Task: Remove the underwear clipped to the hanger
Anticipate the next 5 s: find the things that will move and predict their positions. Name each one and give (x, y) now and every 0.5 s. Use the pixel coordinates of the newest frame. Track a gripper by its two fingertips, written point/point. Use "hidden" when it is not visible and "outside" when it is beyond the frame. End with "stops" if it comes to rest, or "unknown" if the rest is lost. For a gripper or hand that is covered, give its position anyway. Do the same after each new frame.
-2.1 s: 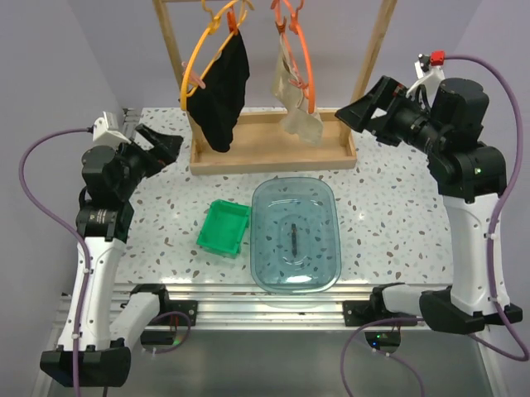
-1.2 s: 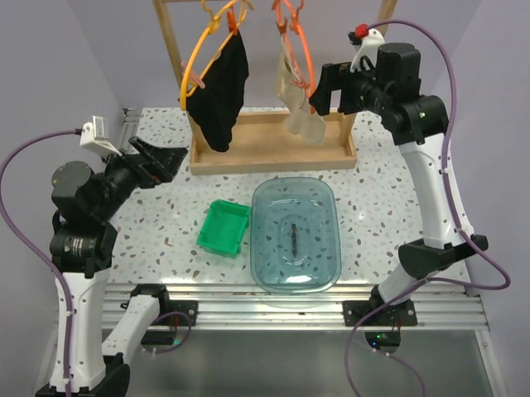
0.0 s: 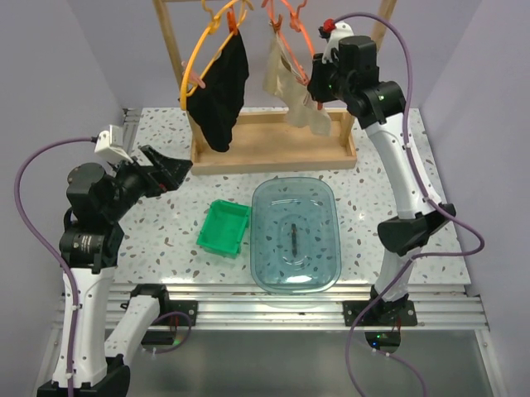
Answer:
orange hanger: (296, 43) (292, 41) (291, 43) (292, 42) (295, 41) (299, 39) (313, 34) (318, 72) (319, 113) (318, 138) (326, 148)
beige underwear: (294, 91) (292, 91) (298, 105) (296, 95) (297, 86) (292, 90) (308, 79) (310, 126) (313, 165) (314, 186) (317, 196)
pink clothespin: (302, 78) (300, 75) (308, 67) (302, 70) (298, 75) (306, 73) (318, 60) (326, 107) (331, 143) (331, 167) (333, 176)
orange clothespin: (276, 24) (271, 26) (266, 43) (269, 32) (278, 17) (282, 19) (297, 8) (301, 58) (298, 98) (284, 118) (296, 130)
robot's left gripper: (166, 167)/(190, 161) (169, 165)/(193, 160) (176, 162)/(199, 157) (177, 161)/(201, 158) (179, 161)/(203, 157) (179, 161)/(203, 157) (179, 161)/(203, 157) (187, 156)/(209, 153) (245, 164)/(263, 166) (285, 160)/(307, 164) (305, 164)/(330, 164)
robot's right gripper: (310, 87)/(315, 86) (307, 82)/(311, 82) (315, 59)/(320, 59) (310, 77)/(315, 76) (297, 93)/(313, 90) (305, 86)/(309, 85) (317, 65)/(320, 65) (324, 115)/(328, 115) (330, 158)/(333, 157) (326, 183)/(329, 182) (332, 187)/(335, 186)

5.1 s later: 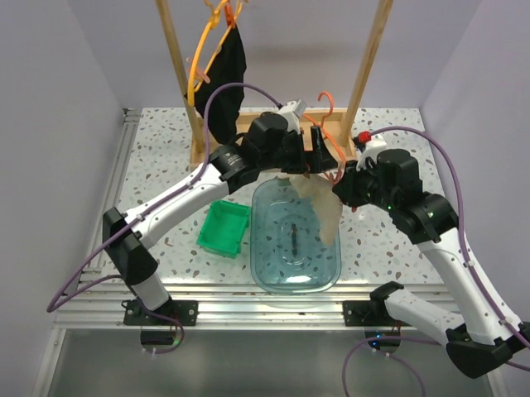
orange hanger: (328, 149) (330, 148) (332, 146) (333, 142) (330, 139) stops
beige underwear: (318, 197) (328, 195) (335, 192) (334, 188) (334, 184) stops
orange clothespin: (301, 132) (308, 133) (312, 131) (310, 125) (306, 123) stops
robot's left gripper: (311, 165)/(337, 164) (320, 178)/(341, 178) (308, 186)/(328, 184) (302, 171)/(327, 163) (324, 185)/(345, 170) (321, 170)/(341, 153) (326, 172)/(341, 159) (324, 181)/(334, 172) (333, 174)/(341, 165) (335, 176)/(342, 167) (331, 179)/(344, 165)
robot's right gripper: (334, 188)/(337, 187) (341, 186)/(345, 185) (346, 184)/(350, 184) (344, 181)/(347, 181) (343, 178)/(346, 177) (343, 176)/(346, 175) stops

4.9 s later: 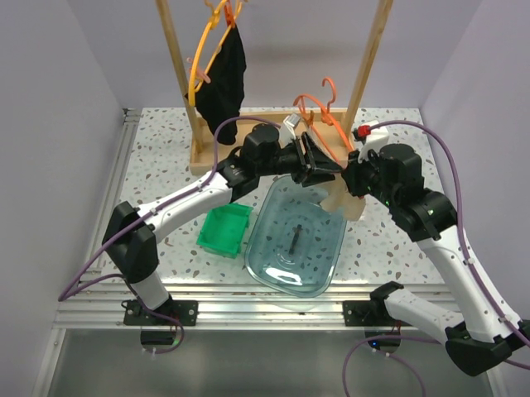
orange hanger: (330, 135) (329, 136) (329, 136) (331, 136) (335, 135) (332, 127) (333, 128) (334, 130) (338, 146) (331, 171) (328, 174)
beige underwear: (335, 180) (335, 180) (335, 180) (333, 182) (322, 186) (309, 175) (300, 171) (301, 168) (297, 182) (292, 206) (292, 206)
pink clothespin: (338, 170) (336, 170) (336, 171) (340, 169) (327, 169) (298, 222) (251, 204) (228, 220) (223, 241) (227, 237) (227, 237)
orange clothespin: (309, 119) (306, 120) (306, 121) (310, 120) (316, 120) (310, 112) (309, 111) (308, 112) (306, 131) (298, 161) (296, 164)
robot's left gripper: (334, 177)/(341, 169) (327, 177)/(341, 160) (334, 174)/(343, 164) (336, 170)/(336, 170) (323, 165)/(323, 164) (294, 224)/(295, 224) (253, 204)/(254, 204) (224, 224)/(225, 224) (217, 206)/(247, 209) (260, 170)/(288, 169) (290, 159)/(315, 162)
robot's right gripper: (343, 173)/(346, 171) (342, 173)/(346, 172) (342, 174)/(346, 172) (343, 174)/(346, 172) (347, 172)/(351, 171) (344, 169)/(348, 168) (346, 168)/(349, 167) (352, 174)/(356, 173) (357, 190)/(361, 189) (351, 213)/(354, 212) (349, 215)/(351, 213)

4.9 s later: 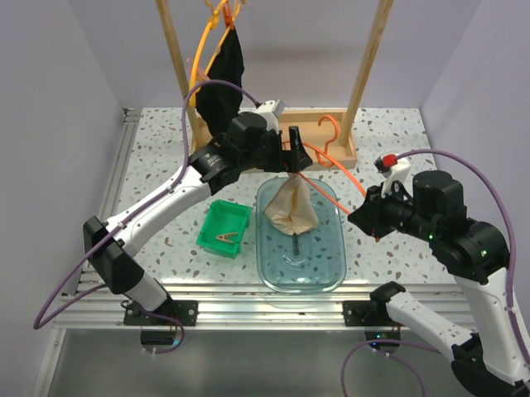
orange hanger: (328, 175) (332, 167) (329, 154) (333, 165) (335, 170) (340, 164) (341, 171) (336, 174) (333, 176) (338, 175) (345, 176)
beige underwear: (291, 207) (295, 201) (298, 190) (290, 198) (295, 204) (306, 197) (305, 199) (302, 200) stops
orange clothespin: (295, 165) (301, 155) (298, 142) (298, 154) (299, 162) (306, 155) (305, 164) (301, 168) (301, 169) (300, 171) (259, 191)
robot's left gripper: (285, 160)/(311, 162) (297, 160)/(307, 162) (282, 168)/(293, 169) (276, 133)/(306, 129) (284, 151)/(296, 150) (268, 174)/(291, 170) (273, 166)/(292, 150) (295, 179)/(307, 160) (300, 182)/(307, 170) (302, 178)/(303, 177) (267, 199)/(270, 198)
robot's right gripper: (349, 215)/(352, 214) (349, 212)/(352, 211) (344, 195)/(347, 195) (346, 205)/(349, 205) (351, 207)/(354, 207) (356, 203)/(359, 203) (357, 210)/(360, 209) (352, 216)/(355, 215) (352, 216)/(355, 214) (356, 216)/(359, 215) (361, 215)/(364, 214)

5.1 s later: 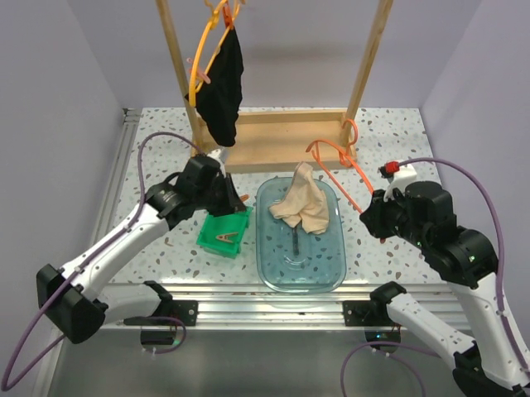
orange hanger: (348, 176) (342, 153) (331, 93) (321, 37) (335, 35) (331, 37) (333, 37) (327, 36) stops
beige underwear: (301, 202) (301, 202) (301, 202) (301, 202) (301, 202) (301, 202) (301, 202) (301, 202) (302, 210) (305, 236) (304, 244)
orange clothespin: (241, 199) (218, 237) stops
robot's left gripper: (242, 209)/(245, 209) (210, 238)/(225, 238) (210, 218)/(239, 218) (207, 213)/(237, 211) (209, 213)/(239, 212) (213, 207)/(242, 205) (211, 211)/(241, 209) (210, 213)/(240, 211) (210, 214)/(240, 211) (208, 207)/(238, 204) (171, 141)/(207, 134)
robot's right gripper: (361, 215)/(364, 214) (354, 200)/(357, 200) (336, 126)/(340, 125) (327, 68)/(331, 68) (324, 87)/(346, 88) (326, 170)/(350, 166) (304, 186)/(325, 180) (310, 186)/(313, 185) (311, 196)/(311, 196) (306, 223)/(331, 214) (255, 190)/(280, 177)

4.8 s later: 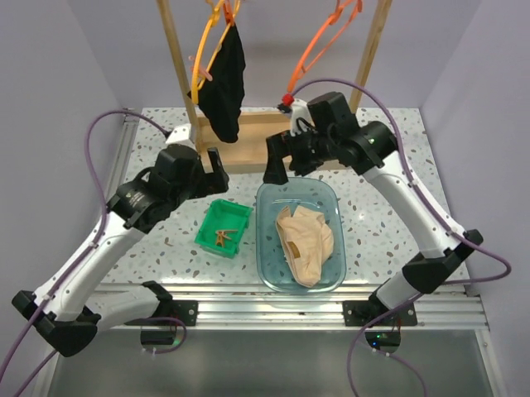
yellow hanger: (213, 40) (213, 40) (215, 39) (217, 37) (213, 34) (205, 33) (200, 72) (205, 114) (210, 131) (214, 140) (218, 140)
black underwear: (220, 85) (218, 88) (222, 86) (223, 86) (219, 82) (216, 84) (208, 120) (213, 162) (220, 181) (226, 192) (229, 193)
pink clothespin: (200, 69) (199, 69) (205, 69) (211, 70) (205, 66) (196, 68) (185, 108) (187, 150) (193, 165) (197, 173) (200, 174)
red-orange clothespin: (229, 13) (227, 17) (228, 14) (225, 15) (225, 10) (219, 8) (213, 47) (222, 93) (234, 117) (243, 129) (250, 127)
robot's left gripper: (194, 182)/(226, 177) (156, 91)/(194, 87) (179, 84)/(213, 86) (208, 85)/(215, 85) (205, 77)/(208, 77) (194, 76)/(196, 76) (186, 119)/(188, 119) (189, 161)/(192, 162) (196, 179)/(198, 179) (202, 187)/(204, 187) (204, 187)/(206, 187)
robot's right gripper: (265, 180)/(290, 168) (266, 203)/(292, 192) (277, 209)/(303, 199) (280, 210)/(302, 201) (279, 209)/(299, 201) (276, 209)/(295, 201) (270, 202)/(292, 194) (242, 181)/(266, 169) (232, 140)/(258, 128) (230, 125)/(254, 114) (241, 120)/(259, 113)

